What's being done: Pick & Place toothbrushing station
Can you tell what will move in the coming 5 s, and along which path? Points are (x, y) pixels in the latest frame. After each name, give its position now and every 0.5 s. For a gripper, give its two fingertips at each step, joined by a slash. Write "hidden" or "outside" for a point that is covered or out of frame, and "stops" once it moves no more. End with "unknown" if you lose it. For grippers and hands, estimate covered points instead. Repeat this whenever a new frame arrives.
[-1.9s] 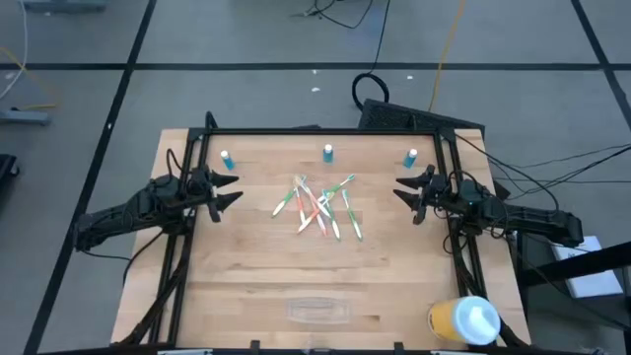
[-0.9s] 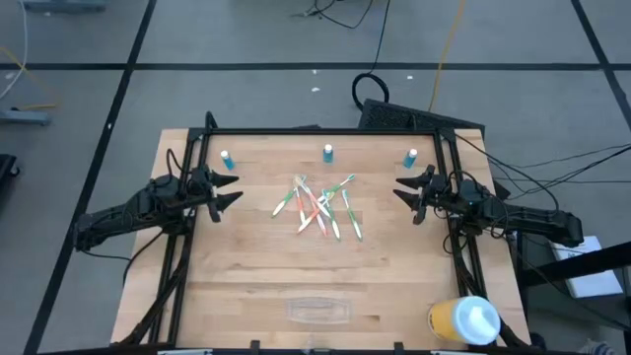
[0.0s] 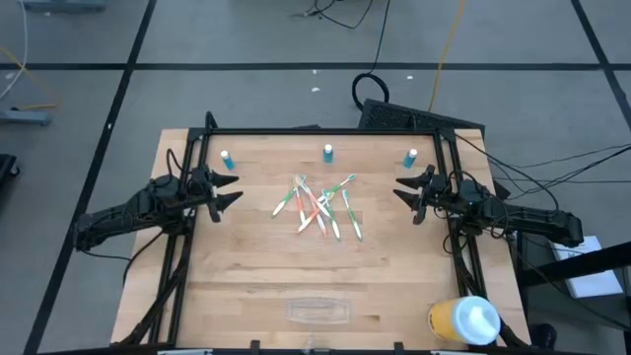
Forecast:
robot's right gripper: (392, 193)/(395, 185) (392, 193)/(395, 185) (392, 193)/(395, 185) (392, 193)/(395, 184) (398, 184)/(398, 178) (396, 182)/(397, 176) (350, 189)/(359, 178) (342, 192)/(352, 184) (340, 196)/(350, 190) stops

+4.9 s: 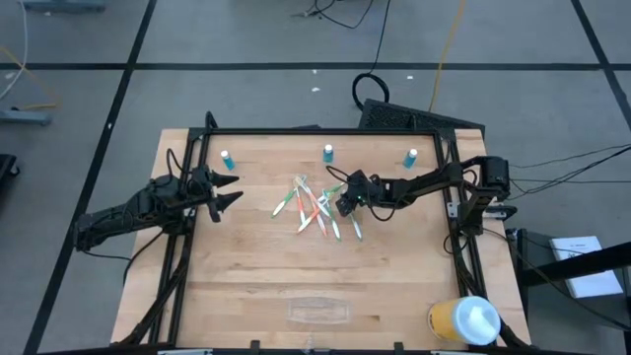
robot's right gripper: (341, 197)/(348, 193) (342, 195)/(349, 189) (381, 176)/(389, 170) (413, 167)/(424, 164) (411, 158)/(422, 154) (408, 155)/(421, 151) (407, 155)/(418, 151) (408, 154)/(416, 151) (409, 153)/(414, 151) (393, 154)/(398, 151) (375, 160)/(379, 157)

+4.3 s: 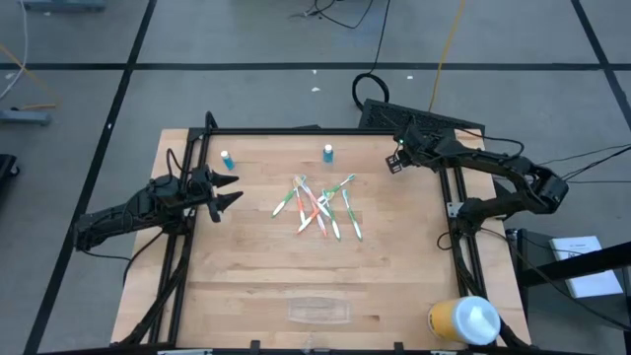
small blue bottle with white cap: hidden hidden (368, 170) (354, 185) (349, 205) (348, 232) (340, 263) (325, 293) (319, 312) (322, 309) (325, 301)
robot's right gripper: (403, 153)/(408, 150) (381, 156)/(385, 153) (368, 169)/(372, 166) (356, 185)/(359, 181) (352, 205)/(354, 200) (353, 231)/(354, 225) (348, 262)/(348, 256) (328, 293)/(326, 286) (324, 313)/(322, 305) (327, 308)/(325, 301) (328, 302)/(326, 295)

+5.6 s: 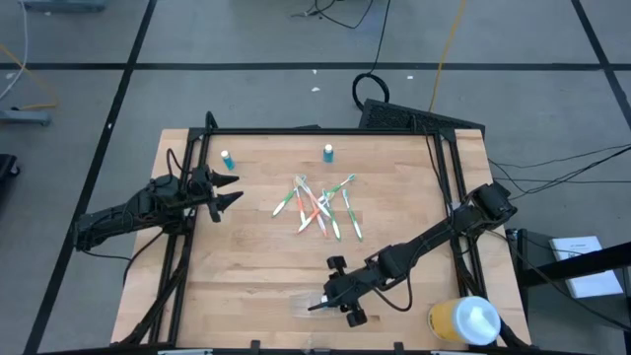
robot's left gripper: (239, 179)/(243, 192) (239, 179)/(243, 192) (239, 179)/(243, 192) (239, 179)/(243, 192) (239, 179)/(243, 192) (239, 179)/(243, 192) (238, 176)/(242, 187) (231, 167)/(240, 172) (216, 155)/(232, 159) stops
robot's right gripper: (329, 305)/(326, 294) (329, 305)/(325, 295) (341, 278)/(338, 268) (356, 213)/(358, 206) (370, 185)/(372, 179) (371, 180)/(373, 174) (371, 180)/(373, 174) (371, 180)/(374, 173) stops

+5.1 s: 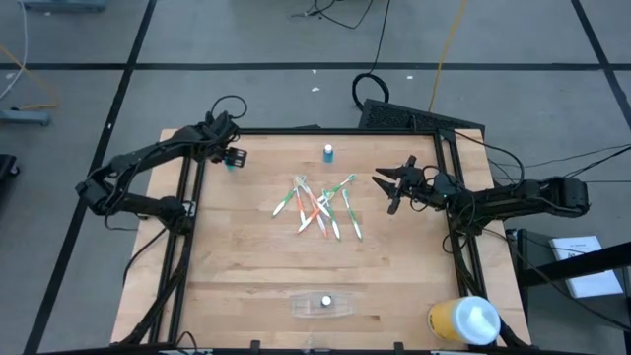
small blue bottle with white cap: (227, 160) (227, 160) (227, 160) (227, 160) (227, 161) (231, 165) (263, 190) (287, 242) (304, 283) (312, 301) (313, 306)
robot's left gripper: (218, 154)/(229, 158) (220, 156)/(228, 158) (222, 154)/(230, 157) (221, 156)/(228, 159) (222, 156)/(228, 158) (229, 159)/(233, 161) (260, 186)/(262, 190) (287, 236)/(287, 242) (302, 283)/(300, 290) (315, 290)/(312, 297) (313, 295)/(311, 302)

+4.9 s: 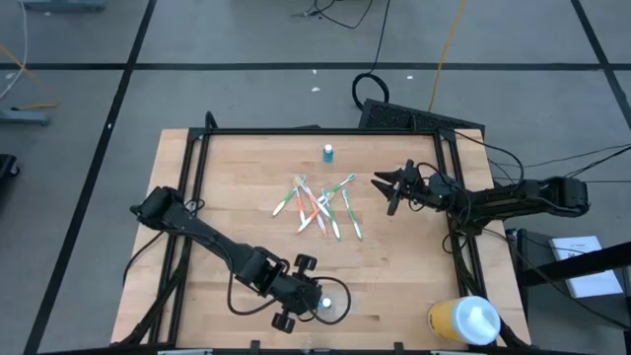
robot's left gripper: (313, 295)/(311, 301) (312, 299)/(310, 305) (310, 297)/(307, 303) (311, 295)/(307, 304) (313, 287)/(308, 297) (296, 250)/(293, 261) (267, 199)/(267, 209) (253, 170)/(256, 178) (252, 162)/(256, 169) stops
robot's right gripper: (371, 179)/(374, 173) (371, 179)/(374, 173) (371, 179)/(374, 173) (371, 180)/(374, 174) (371, 180)/(374, 174) (371, 180)/(374, 175) (370, 185)/(373, 178) (354, 173)/(363, 163) (331, 155)/(338, 146) (324, 153)/(329, 144) (325, 151)/(328, 147)

